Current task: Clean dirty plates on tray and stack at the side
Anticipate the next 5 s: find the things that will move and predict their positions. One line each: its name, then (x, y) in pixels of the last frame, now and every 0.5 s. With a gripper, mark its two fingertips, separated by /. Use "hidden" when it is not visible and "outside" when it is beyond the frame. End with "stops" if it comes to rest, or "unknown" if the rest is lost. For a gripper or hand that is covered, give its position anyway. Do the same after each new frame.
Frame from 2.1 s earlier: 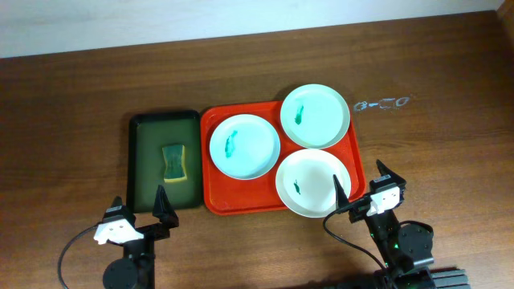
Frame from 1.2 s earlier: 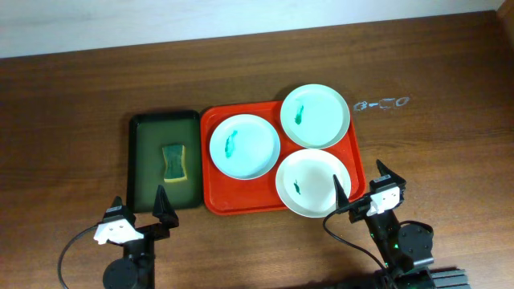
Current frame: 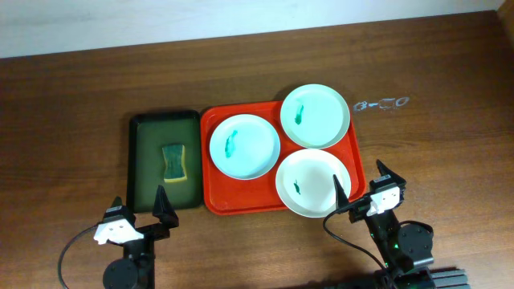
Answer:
robot's left gripper: (121, 197)/(160, 187) (121, 197)/(160, 187) (111, 197)/(154, 188) (104, 178)/(152, 162) (132, 170)/(155, 164) (159, 152)/(173, 150) (157, 149)/(176, 147) (157, 149)/(176, 147) (157, 150)/(176, 147) (157, 150)/(176, 147) (166, 160)/(184, 159)
robot's right gripper: (336, 176)/(376, 162) (336, 176)/(376, 162) (347, 178)/(391, 161) (314, 150)/(349, 140) (308, 149)/(314, 150) (286, 130)/(298, 131) (280, 142)/(282, 142) (276, 146)/(281, 146) stops

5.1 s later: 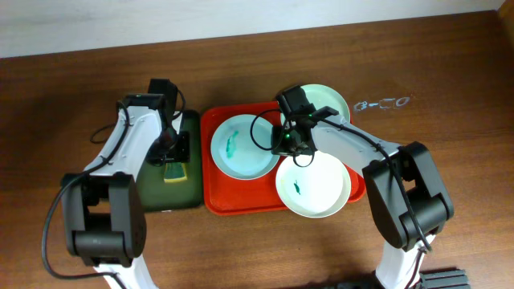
green and yellow sponge: (174, 163) (174, 163) (174, 163) (172, 154) (170, 145) (192, 136) (217, 132) (230, 147) (235, 143) (232, 150) (232, 142)
light blue plate: (246, 146) (246, 146) (246, 146) (246, 150) (246, 154) stops
robot's left gripper: (168, 162)/(186, 161) (170, 162)/(187, 161) (167, 164)/(185, 162) (176, 167)/(176, 167) (170, 143)/(170, 143) (170, 128)/(170, 128) (222, 130)/(222, 130) (233, 148)/(233, 148) (236, 139)/(236, 139) (250, 157)/(250, 157) (235, 143)/(235, 143)

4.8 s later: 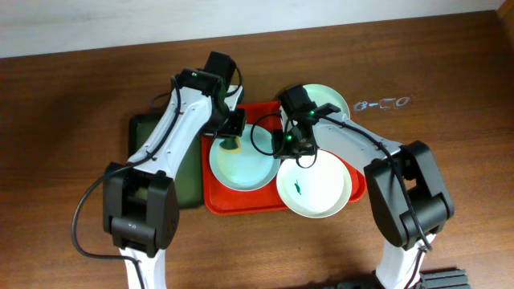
green and yellow sponge: (230, 138) (235, 148) (226, 157) (233, 151) (243, 155) (204, 140) (171, 166) (165, 173) stops
light blue plate: (245, 157) (245, 157) (245, 157) (246, 157) (246, 157) (245, 157) (245, 157) (245, 157) (243, 157) (251, 135) (202, 112)
robot's left gripper: (237, 135)/(237, 135) (241, 147)/(241, 147) (231, 156)/(231, 156) (249, 153)/(249, 153) (233, 158)/(233, 158) (218, 131)/(218, 131) (167, 173)/(169, 173) (119, 123)/(160, 109) (100, 120)/(143, 103) stops
robot's right gripper: (278, 153)/(278, 153) (278, 153)/(279, 153) (278, 153)/(278, 153) (279, 153)/(279, 153) (279, 153)/(279, 153) (279, 153)/(279, 153) (278, 153)/(279, 153) (277, 153)/(281, 153) (275, 153)/(282, 153) (286, 135)/(286, 135) (227, 113)/(227, 113)

